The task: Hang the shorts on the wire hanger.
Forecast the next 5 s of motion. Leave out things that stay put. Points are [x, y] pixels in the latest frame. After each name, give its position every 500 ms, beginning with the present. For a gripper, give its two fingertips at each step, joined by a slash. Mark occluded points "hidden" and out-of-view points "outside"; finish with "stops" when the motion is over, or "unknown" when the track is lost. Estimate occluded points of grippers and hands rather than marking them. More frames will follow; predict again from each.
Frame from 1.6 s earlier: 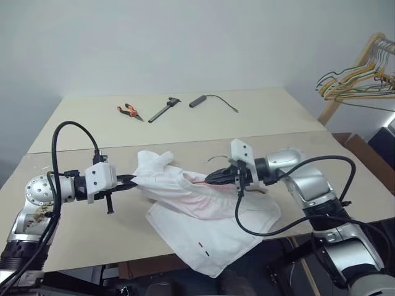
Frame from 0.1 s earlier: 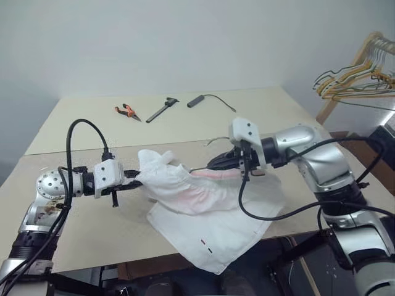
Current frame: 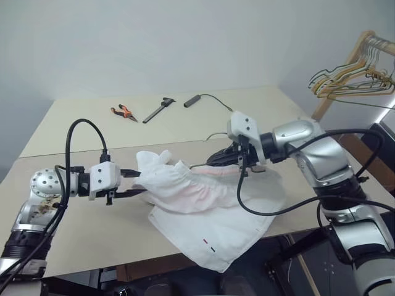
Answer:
white shorts: [212, 207] [213, 201] [213, 195] [211, 195] [206, 198] [201, 197] [202, 196] [213, 191] [226, 192] [231, 198] [229, 201]
green wire hanger: [219, 165] [216, 157] [212, 149] [212, 153] [214, 164] [213, 164] [214, 162] [225, 151] [240, 149] [247, 156] [246, 163]
left gripper: [145, 174]/[148, 190] [159, 166]/[163, 179] [172, 157]/[177, 168] [175, 153]/[182, 163] [173, 153]/[179, 164] [172, 152]/[178, 163] [168, 151]/[175, 162] [166, 148]/[173, 166] [171, 142]/[178, 166] [174, 142]/[182, 159] [171, 146]/[176, 154]
right gripper: [207, 161]/[206, 164] [203, 152]/[203, 156] [200, 144]/[199, 147] [204, 135]/[202, 147] [225, 139]/[219, 163] [244, 162]/[236, 183] [235, 171]/[230, 180] [246, 171]/[243, 174] [263, 176]/[260, 179] [270, 185]/[267, 188] [270, 190]/[267, 193]

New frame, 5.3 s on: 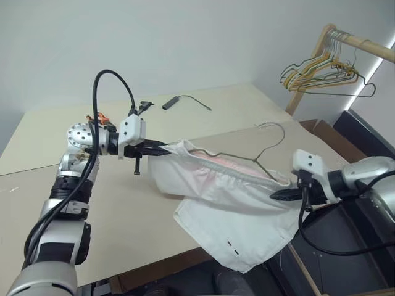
white shorts: [230, 202] [230, 202] [230, 202] [230, 202] [231, 202] [231, 202] [228, 201] [235, 200] [236, 199] [271, 186] [322, 172]
green wire hanger: [246, 169] [244, 166] [243, 165] [243, 165] [245, 166] [248, 169] [249, 178] [247, 164] [252, 162] [304, 153] [367, 149]
left gripper: [169, 145]/[172, 153] [171, 153]/[176, 164] [174, 145]/[174, 170] [172, 152]/[175, 167] [171, 149]/[170, 156] [172, 144]/[171, 150] [175, 139]/[173, 145] [173, 154]/[172, 162] [170, 136]/[169, 159] [180, 96]/[189, 125] [205, 73]/[216, 99]
right gripper: [272, 194]/[269, 197] [270, 189]/[267, 192] [270, 187]/[267, 190] [269, 186]/[266, 189] [271, 189]/[268, 192] [274, 193]/[271, 196] [276, 200]/[274, 202] [271, 189]/[268, 192] [275, 188]/[272, 191] [307, 188]/[304, 191] [352, 183]/[349, 186]

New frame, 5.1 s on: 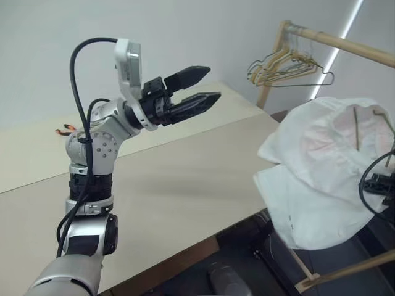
white shorts: [333, 170] [363, 168] [378, 172] [385, 183] [386, 196] [387, 198] [387, 192] [379, 165] [378, 173] [386, 188] [386, 189]
left gripper: [211, 69]/[222, 94] [205, 74]/[217, 98] [201, 78]/[214, 101] [199, 81]/[212, 105] [197, 86]/[209, 110] [196, 86]/[208, 110] [195, 86]/[208, 109] [197, 84]/[209, 108] [196, 87]/[209, 111] [194, 92]/[207, 117] [194, 92]/[206, 117]

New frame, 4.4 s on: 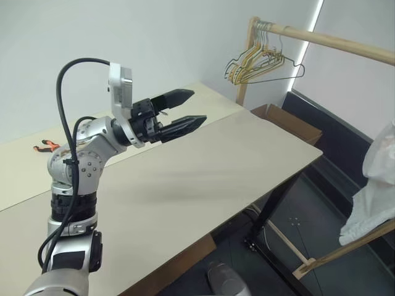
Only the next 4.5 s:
white shorts: [386, 188] [386, 189] [386, 189] [386, 191] [386, 199] [386, 207] [386, 216] [388, 231] hidden hidden
left gripper: [194, 92]/[207, 117] [194, 92]/[207, 117] [194, 92]/[206, 117] [194, 92]/[206, 116] [192, 91]/[205, 116] [191, 91]/[204, 115] [182, 86]/[198, 111] [149, 126]/[165, 153] [135, 153]/[154, 180] [133, 160]/[154, 186]
right gripper: outside outside outside outside outside outside outside [317, 90]/[293, 113] [240, 128]/[229, 154] [236, 134]/[226, 160]

